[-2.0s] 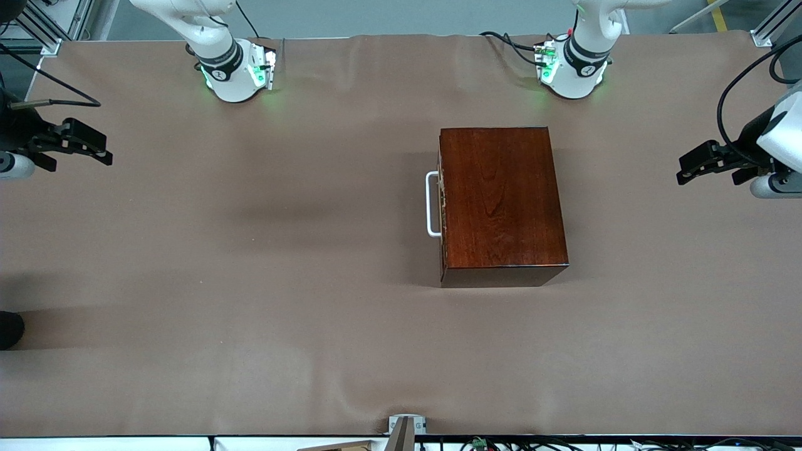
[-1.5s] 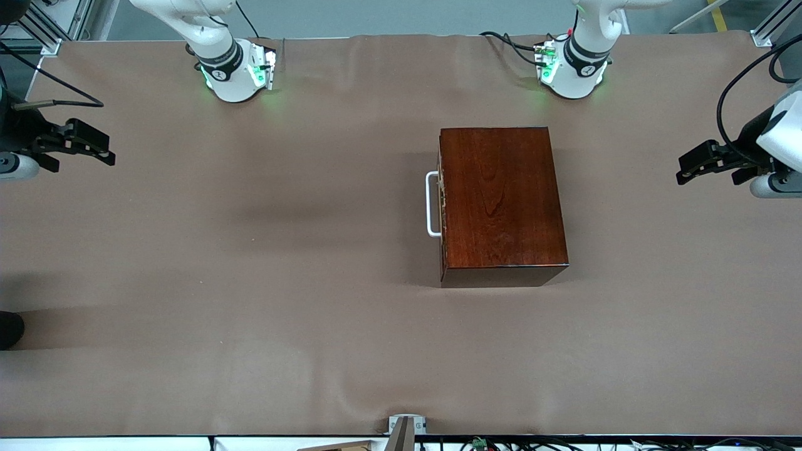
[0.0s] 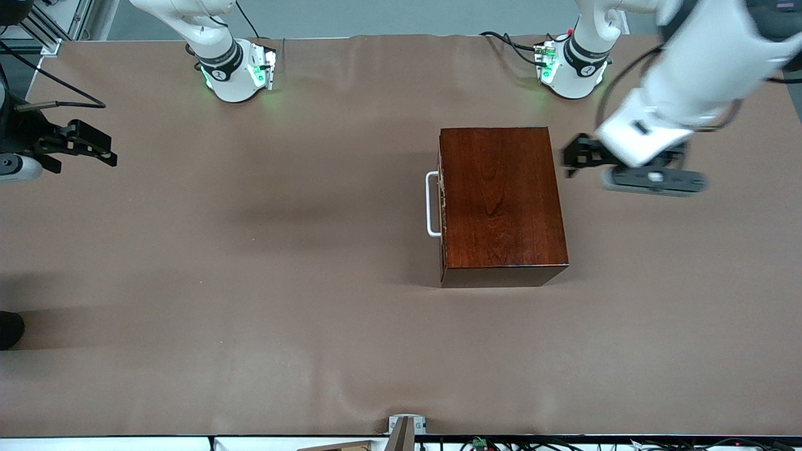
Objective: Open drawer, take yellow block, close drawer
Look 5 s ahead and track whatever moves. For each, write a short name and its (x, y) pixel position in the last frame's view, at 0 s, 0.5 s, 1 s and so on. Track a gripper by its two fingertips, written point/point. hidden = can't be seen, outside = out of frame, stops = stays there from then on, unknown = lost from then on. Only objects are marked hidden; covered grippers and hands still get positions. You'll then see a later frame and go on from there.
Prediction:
wooden drawer with white handle: (494, 205) (494, 205) (494, 205) (494, 205) (494, 205) (494, 205) (494, 205) (493, 205) (485, 205) (463, 205) (449, 205)
robot's left gripper: (567, 174)/(618, 179) (449, 160)/(496, 162) (377, 159)/(419, 157) (378, 176)/(415, 175) (392, 184)/(426, 186) (400, 190)/(433, 192) (402, 193)/(434, 195) (397, 199)/(429, 201) (387, 203)/(420, 203) (363, 202)/(398, 204) (351, 199)/(385, 203)

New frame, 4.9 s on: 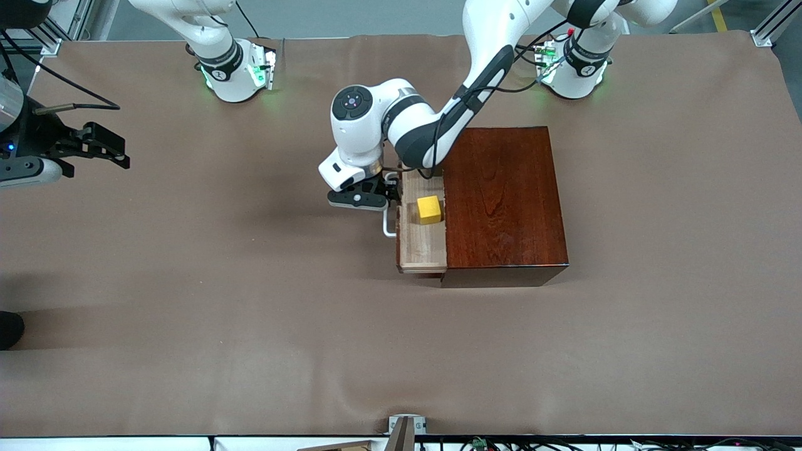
wooden drawer with white handle: (450, 205) (440, 205) (427, 205) stops
yellow block: (429, 209) (419, 209) (406, 209) stops
robot's left gripper: (352, 200)/(387, 203) (343, 198)/(377, 203) (331, 197)/(365, 203) (324, 195)/(359, 202) (326, 193)/(363, 199) (395, 192)/(440, 189) (540, 191)/(590, 182) (638, 179)/(688, 172) (658, 183)/(710, 182) stops
robot's right gripper: (76, 172)/(127, 164) (76, 173)/(127, 164) (78, 173)/(129, 165) (81, 174)/(132, 165) (82, 174)/(133, 165) (83, 176)/(134, 167) (93, 190)/(143, 181) (153, 207)/(197, 194) (202, 201)/(246, 202) (246, 197)/(285, 210) (285, 197)/(315, 223)

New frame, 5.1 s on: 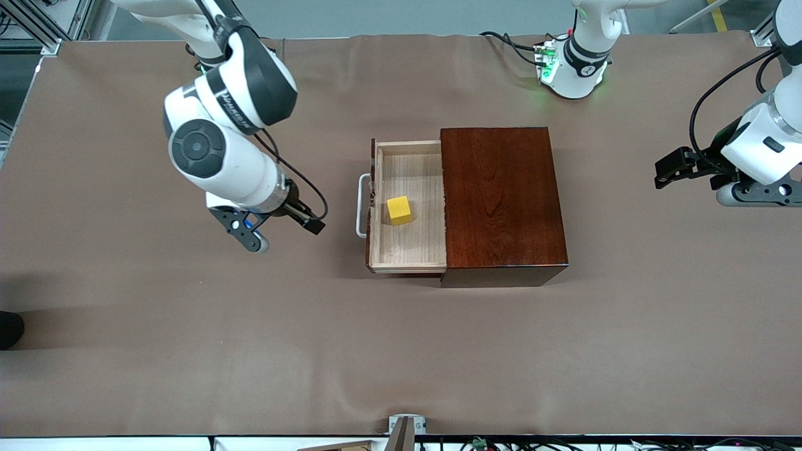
yellow block: (400, 209) (400, 209) (400, 209) (400, 209) (398, 209) (394, 210) (390, 210) (361, 218) (297, 238) (242, 254) (212, 262)
robot's left gripper: (659, 185)/(711, 185) (659, 185)/(711, 186) (659, 187)/(710, 187) (658, 187)/(710, 188) (658, 187)/(709, 188) (657, 188)/(708, 189) (657, 188)/(708, 189) (656, 191)/(707, 191) (630, 191)/(681, 196) (533, 162)/(581, 178) (463, 123)/(503, 146)
robot's right gripper: (290, 197)/(318, 224) (347, 196)/(365, 228) (368, 196)/(376, 231) (391, 191)/(398, 225) (396, 196)/(403, 229) (397, 208)/(401, 227) (395, 208)/(399, 228) (357, 208)/(363, 230) (298, 231)/(308, 252) (222, 250)/(238, 265) (176, 258)/(196, 261)

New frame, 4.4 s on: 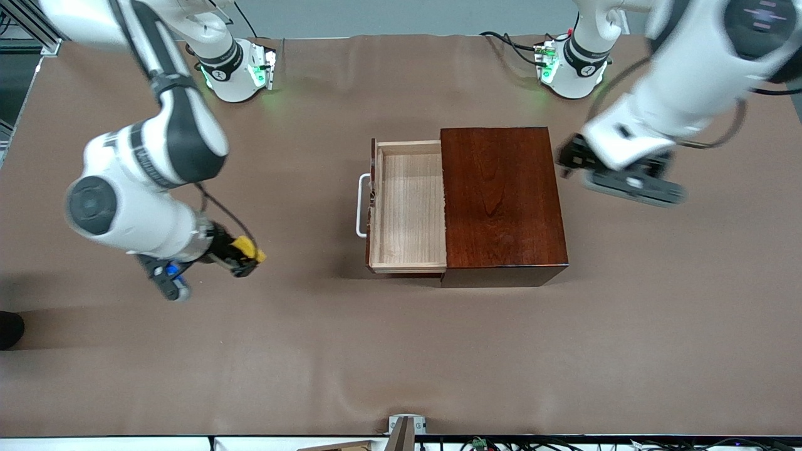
wooden drawer with white handle: (421, 205) (421, 205) (421, 205) (421, 205) (421, 205) (421, 205) (421, 205) (421, 205) (422, 205) (427, 205) (448, 205)
yellow block: (249, 252) (219, 260) (190, 268) (177, 273) (180, 273) stops
robot's left gripper: (563, 174)/(612, 186) (475, 131)/(517, 154) (455, 119)/(495, 145) (422, 132)/(456, 161) (411, 148)/(444, 176) (385, 156)/(414, 186) (359, 177)/(364, 213) (346, 188)/(345, 221) (360, 178)/(359, 212) (368, 179)/(367, 212) (389, 179)/(386, 212)
robot's right gripper: (237, 247)/(252, 263) (186, 257)/(206, 262) (166, 265)/(186, 264) (167, 274)/(187, 272) (170, 273)/(189, 274) (176, 273)/(195, 274) (168, 272)/(200, 274) (159, 270)/(192, 272) (131, 250)/(169, 253) (115, 236)/(156, 239) (95, 218)/(139, 221)

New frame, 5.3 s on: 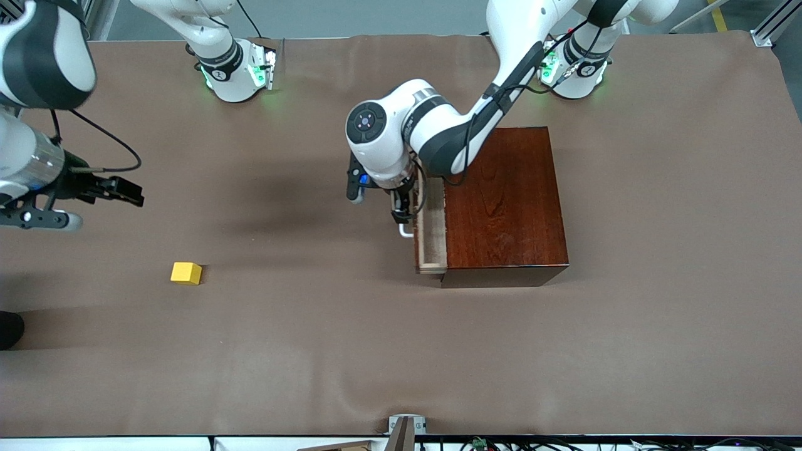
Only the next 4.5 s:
wooden drawer with white handle: (467, 205) (481, 205) (491, 205) stops
robot's left gripper: (409, 182)/(407, 216) (436, 186)/(434, 221) (437, 186)/(435, 221) (439, 185)/(436, 220) (435, 186)/(435, 220) (404, 181)/(414, 213) (422, 177)/(450, 207) (546, 203)/(597, 227) (633, 186)/(688, 201) (663, 169)/(717, 177)
robot's right gripper: (96, 199)/(140, 201) (85, 177)/(131, 174) (85, 169)/(133, 163) (93, 158)/(143, 149) (96, 159)/(145, 153) (94, 159)/(143, 156) (80, 166)/(130, 165) (79, 166)/(129, 164) (86, 160)/(136, 158) (82, 159)/(132, 157)

